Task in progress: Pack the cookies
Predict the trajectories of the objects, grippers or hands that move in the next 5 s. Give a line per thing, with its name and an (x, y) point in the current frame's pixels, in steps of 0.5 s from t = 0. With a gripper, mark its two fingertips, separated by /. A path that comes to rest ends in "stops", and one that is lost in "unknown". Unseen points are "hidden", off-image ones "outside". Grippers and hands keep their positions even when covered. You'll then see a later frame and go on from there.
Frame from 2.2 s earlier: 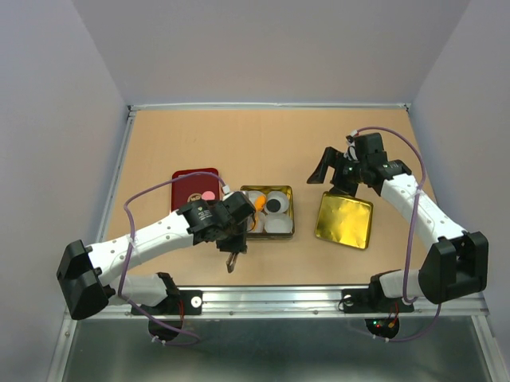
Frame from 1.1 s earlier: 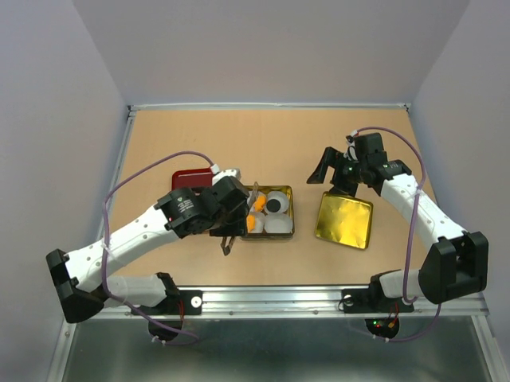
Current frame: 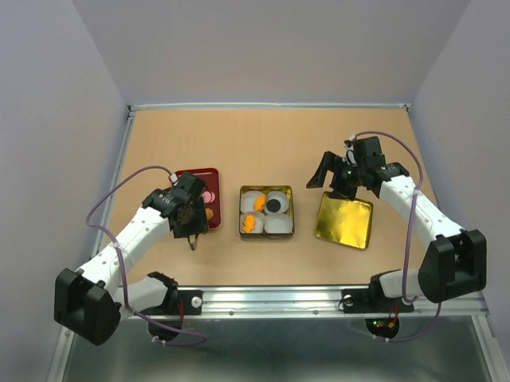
metal tongs: (191, 220) (193, 222) (192, 226) (193, 226) (209, 211) (246, 219) (262, 240) (263, 240) (263, 240) (266, 235) (239, 181)
round golden cookie: hidden hidden hidden hidden hidden (258, 198) (279, 220) stops
robot's left gripper: (189, 235)/(204, 232) (191, 235)/(205, 233) (191, 240)/(205, 238) (192, 242)/(203, 240) (196, 218)/(207, 216) (245, 230)/(255, 233) (250, 253)/(260, 255) (252, 250)/(262, 253) (251, 251)/(266, 255) (253, 247)/(269, 251) (225, 195)/(242, 195)

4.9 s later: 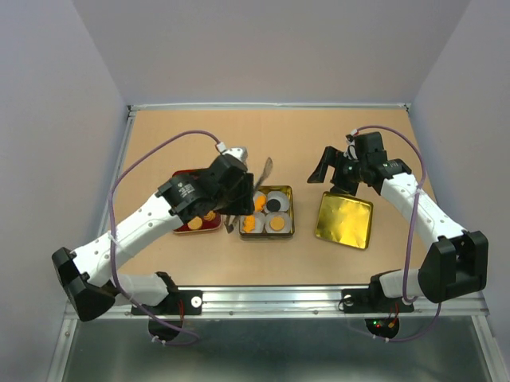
metal tongs: (246, 193) (215, 143) stops
snowman tin lid with gold underside: (344, 220) (344, 220) (344, 220) (344, 220) (344, 220) (344, 220) (343, 217) (335, 170) (304, 116) (290, 88) (286, 92)
robot's left gripper: (236, 208)/(254, 209) (208, 148)/(223, 147) (207, 145)/(221, 145) (205, 146)/(224, 146) (204, 132)/(224, 131) (197, 123)/(219, 120) (202, 145)/(223, 143) (211, 132)/(234, 130) (219, 125)/(233, 129) (228, 138)/(225, 125) (246, 120)/(237, 109)
robot's right gripper: (309, 181)/(330, 190) (310, 184)/(331, 193) (310, 190)/(331, 199) (309, 191)/(331, 200) (314, 201)/(335, 209) (316, 213)/(325, 216) (317, 210)/(317, 210) (317, 167)/(317, 167) (298, 112)/(298, 112) (313, 77)/(313, 77) (314, 83)/(314, 83)

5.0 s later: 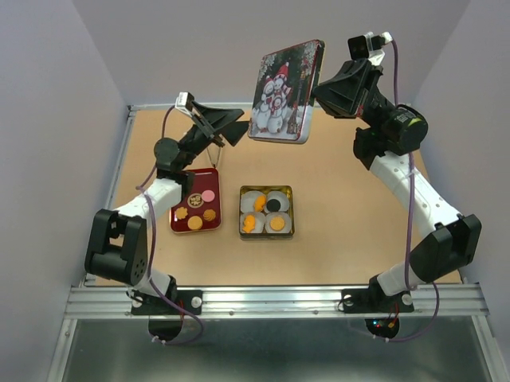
snowman tin lid with gold underside: (286, 92) (287, 93) (282, 93) (278, 92) (276, 88) (266, 98) (265, 136) (266, 176) (267, 196) (269, 206) (269, 209)
robot's left gripper: (249, 120)/(241, 109) (254, 106)/(245, 96) (256, 98)/(244, 88) (266, 98)/(253, 89) (258, 89)/(254, 87) (251, 92)/(249, 91) (250, 137)/(249, 136) (254, 177)/(254, 176) (254, 194)/(254, 193) (253, 205)/(257, 202) (250, 210)/(257, 205)
robot's right gripper: (314, 83)/(314, 83) (316, 83)/(316, 83) (311, 81)/(311, 81) (303, 80)/(303, 80) (307, 78)/(306, 78) (308, 105)/(286, 117) (289, 129)/(290, 135) (287, 168)/(289, 171) (285, 184)/(287, 187) (285, 195)/(288, 199) (285, 197)/(289, 200)

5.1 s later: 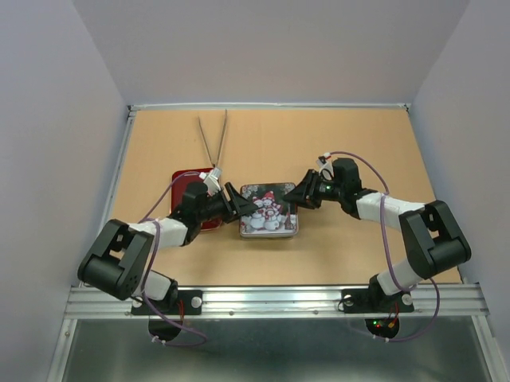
round golden cookie: hidden hidden hidden hidden (289, 223) (295, 221) (296, 221) (296, 221) (299, 219) (312, 211) (312, 211)
snowman tin lid with gold underside: (269, 210) (269, 209) (262, 215) (256, 222) (256, 223) (262, 222) (262, 219) (260, 210) (265, 201) (282, 196) (282, 198)
square gold tin with paper cups: (267, 212) (267, 212) (267, 212) (272, 211) (279, 210) (286, 209) (288, 209) (288, 209) (290, 208) (301, 203) (301, 203)
robot's left gripper: (249, 210)/(256, 205) (244, 193)/(254, 189) (238, 199)/(248, 194) (234, 205)/(245, 200) (234, 211)/(245, 205) (233, 217)/(244, 211) (233, 217)/(244, 211) (234, 208)/(245, 203) (233, 204)/(244, 198) (233, 206)/(244, 200) (242, 220)/(253, 214)
robot's right gripper: (285, 197)/(289, 201) (285, 199)/(293, 205) (285, 199)/(294, 206) (285, 199)/(293, 205) (289, 194)/(298, 200) (279, 208)/(289, 213) (278, 209)/(280, 210) (274, 198)/(276, 199) (278, 188)/(280, 189) (291, 182)/(293, 183) (293, 183)/(294, 184)

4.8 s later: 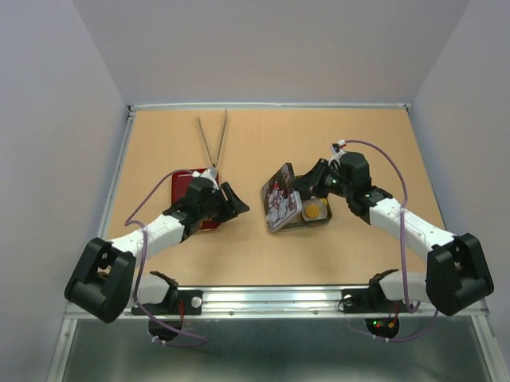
snowman tin lid with gold underside: (281, 198) (282, 198) (286, 197) (283, 202) (263, 207) (270, 206) (273, 205) (271, 203) (269, 189) (301, 154) (318, 150)
robot's left gripper: (237, 214)/(248, 208) (248, 222)/(259, 217) (260, 214)/(265, 212) (258, 214)/(262, 212) (256, 208)/(261, 206) (259, 209)/(263, 208) (261, 208)/(265, 207) (262, 207)/(266, 205) (256, 204)/(265, 201) (250, 198)/(260, 194) (273, 198)/(283, 196)
robot's right gripper: (293, 183)/(294, 184) (294, 183)/(296, 184) (294, 183)/(299, 186) (298, 192)/(308, 197) (302, 195)/(311, 200) (293, 199)/(302, 203) (291, 203)/(301, 208) (292, 204)/(293, 205) (288, 194)/(290, 195) (328, 151)/(329, 153) (339, 157)/(340, 159)

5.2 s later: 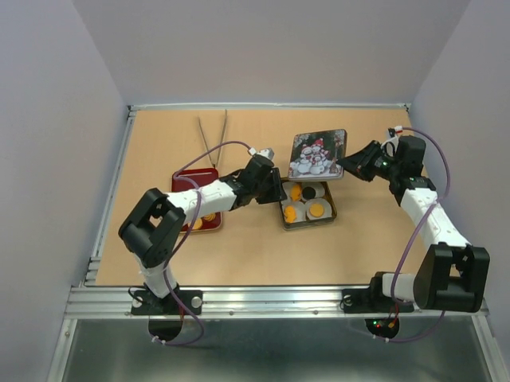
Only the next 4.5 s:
orange fish-shaped cookie: (290, 214) (286, 212) (273, 210) (265, 208) (265, 208) hidden hidden hidden hidden hidden
round golden cookie: (316, 209) (313, 214) (299, 216) (292, 213) (292, 213) hidden hidden hidden hidden hidden
snowman tin lid with gold underside: (317, 155) (315, 159) (307, 171) (297, 183) (290, 190) (289, 196) (288, 200) (287, 200) (286, 199) (288, 196)
square gold tin with paper cups: (306, 201) (304, 202) (292, 202) (283, 199) stops
robot's left gripper: (277, 198)/(286, 197) (277, 197)/(279, 197) (266, 194)/(268, 194) (251, 196)/(263, 195) (235, 180)/(249, 177) (227, 188)/(240, 186) (235, 196)/(246, 193) (241, 198)/(251, 196) (245, 202)/(255, 200) (248, 201)/(258, 199)
robot's right gripper: (338, 161)/(340, 163) (338, 162)/(339, 164) (327, 186)/(328, 188) (321, 184)/(322, 186) (312, 195)/(312, 197) (311, 203)/(311, 205) (309, 204)/(310, 207) (309, 207)/(309, 210) (308, 207)/(309, 211) (308, 200)/(310, 207)

